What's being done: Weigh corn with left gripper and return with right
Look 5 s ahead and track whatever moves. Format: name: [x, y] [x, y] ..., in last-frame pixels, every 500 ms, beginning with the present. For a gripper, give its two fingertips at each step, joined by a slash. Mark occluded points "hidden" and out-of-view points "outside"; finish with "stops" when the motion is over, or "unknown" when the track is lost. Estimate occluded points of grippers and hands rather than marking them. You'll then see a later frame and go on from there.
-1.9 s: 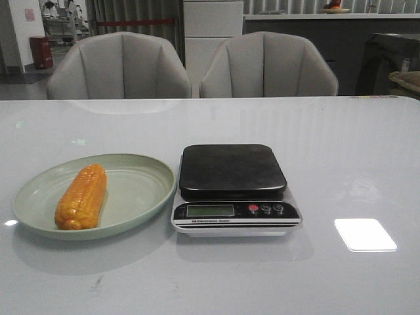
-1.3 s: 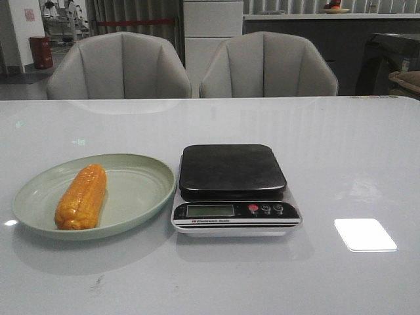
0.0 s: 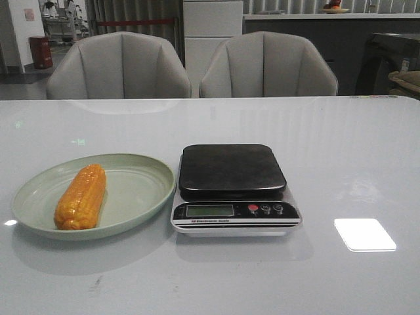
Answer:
orange corn cob: [81, 197] [81, 197] [81, 197] [81, 197] [81, 197] [115, 163] [165, 138] [217, 148] [227, 159] stops
robot's left gripper: outside outside outside [4, 138]/[56, 137] [58, 181]/[103, 182] [83, 222]/[108, 222] [169, 144]/[191, 140] [215, 178]/[244, 173] [205, 175]/[244, 170] [104, 136]/[148, 132] outside

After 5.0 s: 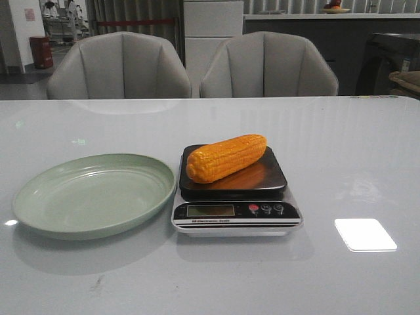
orange corn cob: [224, 158] [224, 158] [224, 158] [224, 158] [224, 158] [224, 158] [224, 158] [224, 158] [214, 152] [145, 150] [95, 172]
robot's right gripper: outside outside outside outside outside [396, 48]/outside [220, 72]/[267, 89] [193, 132]/[235, 144] [192, 168]/[226, 178] [126, 154]/[166, 162] [49, 201]/[95, 210]

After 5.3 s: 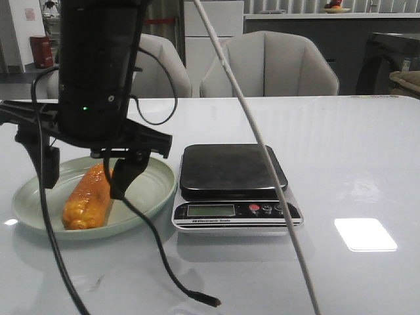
robot's right gripper: [55, 195]/[109, 205] [113, 48]/[170, 63] outside outside outside outside stops

